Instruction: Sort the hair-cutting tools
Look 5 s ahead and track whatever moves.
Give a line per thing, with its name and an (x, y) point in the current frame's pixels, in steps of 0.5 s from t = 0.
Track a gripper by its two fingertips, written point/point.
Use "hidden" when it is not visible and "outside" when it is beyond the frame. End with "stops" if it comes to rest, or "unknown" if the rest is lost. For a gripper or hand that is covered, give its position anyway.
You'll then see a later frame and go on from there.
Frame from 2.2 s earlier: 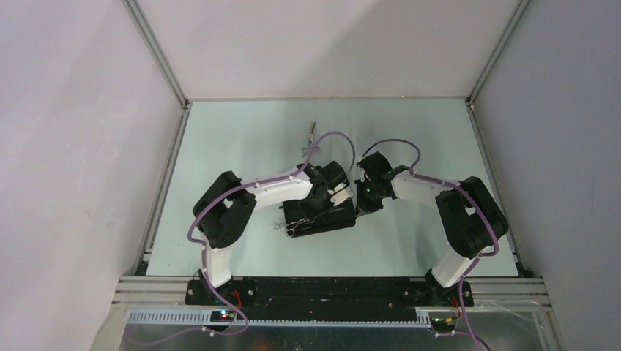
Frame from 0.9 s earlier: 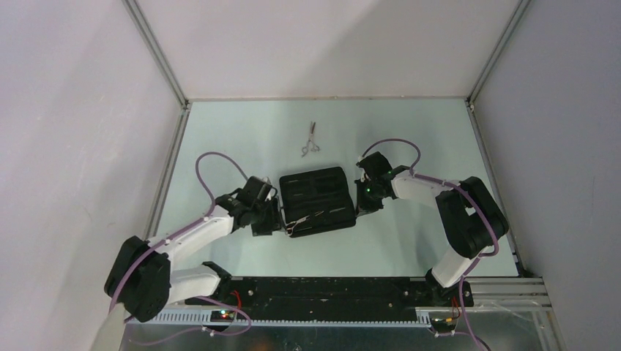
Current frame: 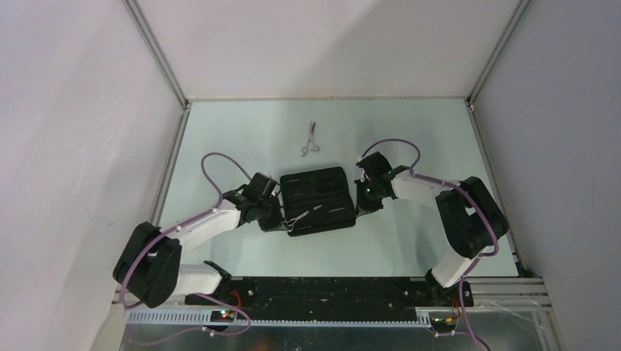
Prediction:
silver cutting scissors: (298, 218) (297, 215) (300, 212) (307, 210) (313, 208) stops
robot's left gripper: (287, 227)/(287, 227) (282, 224)/(282, 224) (279, 221)/(279, 221) (286, 214)/(286, 214) (293, 215)/(293, 215) (300, 211)/(302, 212) (295, 202)/(300, 206) (282, 160)/(308, 167) (285, 134)/(307, 135) (298, 148)/(307, 148) (306, 157)/(307, 157)
robot's right gripper: (356, 214)/(356, 214) (355, 215)/(355, 215) (355, 215)/(355, 215) (355, 215)/(355, 215) (355, 215)/(355, 215) (355, 215)/(355, 215) (354, 215)/(354, 215) (354, 215)/(356, 215) (350, 199)/(369, 196) (360, 199)/(381, 197) (368, 201)/(389, 200)

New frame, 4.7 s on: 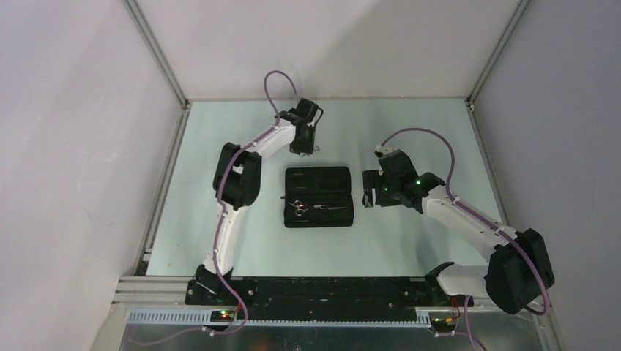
silver thinning shears: (310, 141) hidden (312, 155) (312, 155) (312, 155) (313, 155) (316, 152) (351, 176) (367, 204) (368, 213) (369, 213)
robot's left gripper: (301, 153)/(309, 154) (312, 160)/(312, 160) (365, 182)/(365, 182) (329, 159)/(350, 161) (242, 156)/(267, 146) (213, 185)/(241, 178) (209, 186)/(237, 178) (207, 182)/(235, 175) (204, 180)/(232, 172) (205, 181)/(234, 173) (209, 183)/(237, 176)
robot's right gripper: (364, 201)/(386, 199) (369, 200)/(390, 199) (379, 202)/(401, 204) (375, 189)/(397, 191) (339, 158)/(352, 155) (327, 158)/(334, 155) (335, 158)/(335, 158) (373, 182)/(373, 182) (379, 237)/(388, 237) (360, 207)/(376, 203) (362, 203)/(369, 200)

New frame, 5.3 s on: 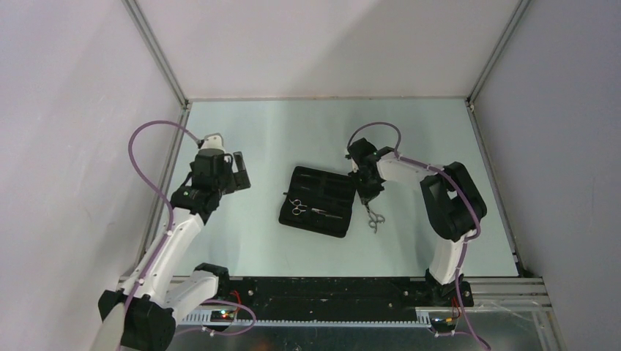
silver thinning shears: (370, 212) (368, 218) (366, 222) (363, 222) (366, 220) (345, 203) (325, 196) (319, 195) (337, 201) (345, 221) (347, 231)
robot's left gripper: (217, 182)/(245, 176) (272, 188)/(294, 185) (325, 191)/(343, 184) (345, 200)/(358, 192) (356, 198)/(356, 198) (334, 178)/(334, 178) (309, 176)/(309, 176) (304, 178)/(306, 175) (275, 181)/(294, 168) (268, 211)/(285, 204) (275, 220)/(282, 217)
robot's right gripper: (366, 201)/(366, 201) (367, 205)/(367, 205) (359, 213)/(359, 213) (357, 210)/(357, 210) (358, 209)/(358, 209) (352, 214)/(367, 196) (335, 221)/(344, 199) (336, 198)/(336, 198) (353, 215)/(353, 215) (354, 238)/(355, 238) (356, 244)/(356, 244)

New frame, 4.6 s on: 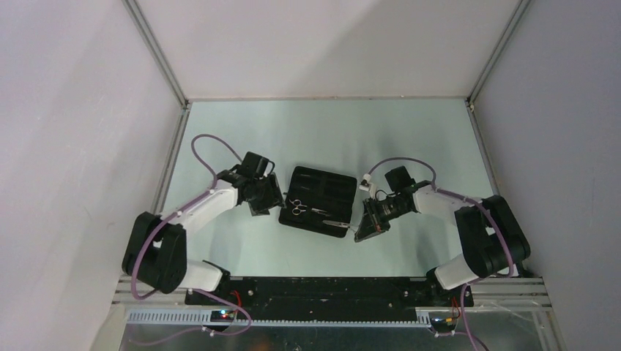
robot's left gripper: (269, 212)/(284, 206) (277, 220)/(283, 218) stops
robot's right gripper: (355, 239)/(356, 239) (356, 245)/(356, 245) (351, 244)/(351, 244) (347, 246)/(348, 246) (352, 233)/(367, 233) (347, 222)/(357, 213) (343, 234)/(349, 225) (344, 228)/(344, 228) (338, 224)/(338, 224) (334, 231)/(337, 217) (337, 220)/(341, 211)

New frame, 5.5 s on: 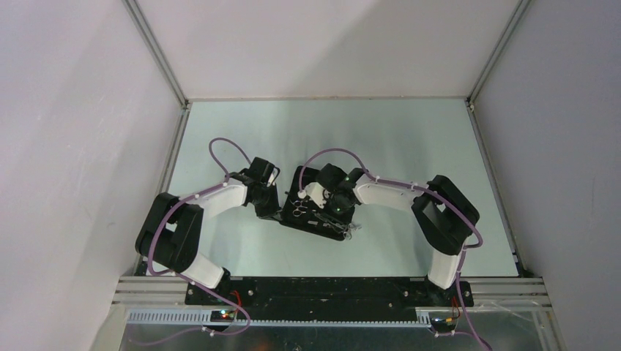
silver thinning shears: (336, 227) (332, 229) (327, 228) (327, 229) (327, 229) (328, 229) (328, 229) (328, 229) (327, 229) (324, 226) (323, 225)
robot's right gripper: (338, 231)/(341, 224) (337, 228)/(337, 227) (332, 226)/(333, 225) (331, 228)/(332, 227) (331, 228)/(332, 227) (332, 228)/(333, 227) (333, 229)/(334, 227) (333, 229)/(333, 228) (331, 228)/(331, 227) (325, 223)/(325, 222) (324, 223)/(324, 222)

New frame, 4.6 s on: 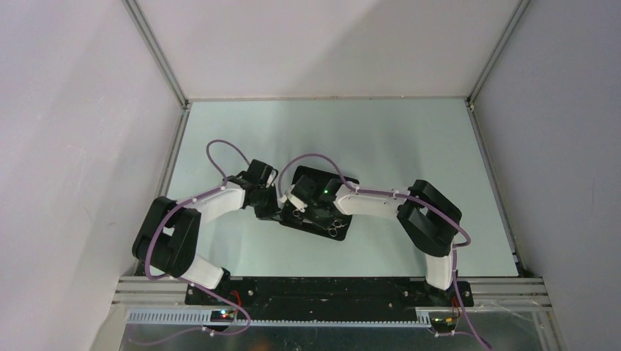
black zip case: (319, 203) (319, 203) (318, 203) (317, 204) (317, 204) (316, 200) (312, 193) (311, 192) (308, 192) (309, 199) (317, 207)
silver thinning shears: (323, 225) (323, 225) (323, 225) (322, 225) hidden hidden (331, 208) (330, 204) (329, 203) (328, 202) hidden
robot's left gripper: (280, 219)/(281, 219) (281, 219)/(281, 219) (278, 220)/(281, 219) (263, 207)/(286, 202) (284, 147)/(308, 146) (291, 145)/(314, 145) (287, 151)/(310, 150) (285, 155)/(305, 149) (295, 168)/(310, 162) (300, 188)/(313, 183) (311, 203)/(323, 197)
robot's right gripper: (325, 223)/(325, 222) (322, 223)/(323, 222) (318, 223)/(323, 213) (343, 177)/(361, 169) (322, 236)/(337, 216) (336, 235)/(350, 215) (355, 203)/(376, 193) (332, 205)/(350, 213) (326, 196)/(340, 208) (327, 191)/(340, 202) (328, 188)/(337, 202)

